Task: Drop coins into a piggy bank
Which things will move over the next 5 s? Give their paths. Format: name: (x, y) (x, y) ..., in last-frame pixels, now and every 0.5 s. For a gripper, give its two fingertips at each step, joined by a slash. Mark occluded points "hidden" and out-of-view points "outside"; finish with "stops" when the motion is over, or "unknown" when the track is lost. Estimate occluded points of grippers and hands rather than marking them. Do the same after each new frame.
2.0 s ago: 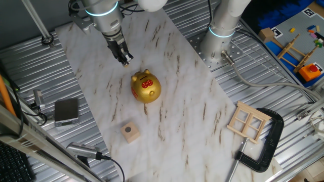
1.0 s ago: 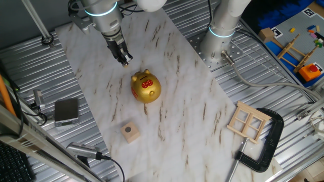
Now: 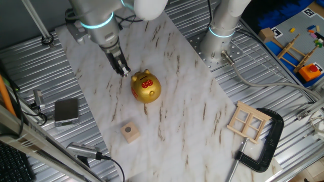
gripper: (125, 79)/(125, 79) (124, 97)/(124, 97) (127, 105)/(127, 105) (129, 107)/(129, 107) (129, 107)/(129, 107) (129, 107)/(129, 107) (128, 108)/(128, 108) (125, 118)/(125, 118) (124, 125)/(124, 125) stops

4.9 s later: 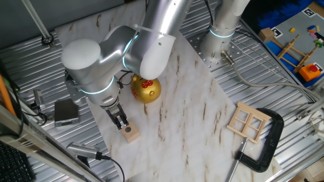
gripper: (123, 125)/(123, 125) (124, 125)/(124, 125) (124, 125)/(124, 125) (127, 127)/(124, 124) (129, 136)/(121, 126) (130, 135)/(122, 125) stops

